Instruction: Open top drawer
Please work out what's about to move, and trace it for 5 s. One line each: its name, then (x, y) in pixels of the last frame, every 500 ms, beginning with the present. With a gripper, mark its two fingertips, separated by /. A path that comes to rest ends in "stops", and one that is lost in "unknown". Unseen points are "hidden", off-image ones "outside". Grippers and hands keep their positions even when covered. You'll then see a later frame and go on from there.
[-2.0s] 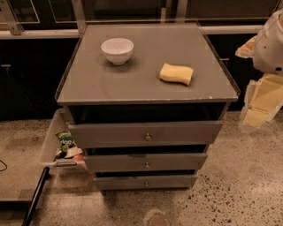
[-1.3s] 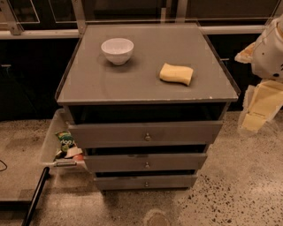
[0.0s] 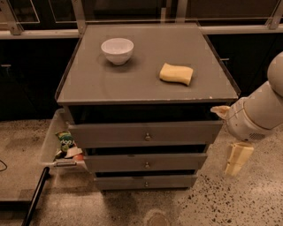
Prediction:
white gripper with yellow fingers: (210, 109)/(229, 175) (206, 110)/(223, 171) (200, 112)/(214, 168) (194, 113)/(207, 166) (190, 113)/(203, 166) (187, 112)/(199, 165) (183, 109)/(195, 160) (181, 110)/(192, 159) (179, 111)/(189, 158) (178, 113)/(185, 155) (177, 120)/(181, 147)

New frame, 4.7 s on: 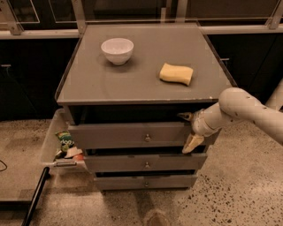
gray top drawer: (146, 128) (146, 130) (146, 130) (146, 130) (146, 131) (146, 132) (146, 134) (146, 137) (146, 138) (146, 140) (145, 141)
white gripper with yellow fingers: (177, 115)/(183, 152) (178, 122)/(180, 145) (178, 124)/(179, 142) (178, 124)/(179, 142) (178, 126)/(180, 144) (179, 126)/(183, 151) (183, 128)/(186, 152) (185, 133)/(187, 151) (187, 137)/(189, 156) (187, 139)/(191, 162) (188, 142)/(193, 167)

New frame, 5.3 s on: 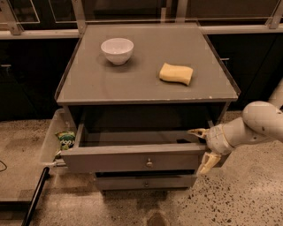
gray top drawer: (145, 141) (145, 142) (145, 145) (145, 146) (145, 147) (145, 149) (145, 153) stops
white gripper with yellow fingers: (187, 132)/(200, 173) (189, 140)/(195, 167) (197, 149)/(200, 166) (198, 152)/(201, 168) (199, 154)/(202, 171) (199, 157)/(203, 175) (202, 164)/(206, 183) (203, 165)/(207, 184) (205, 166)/(208, 185) (203, 159)/(215, 194) (202, 152)/(223, 203)

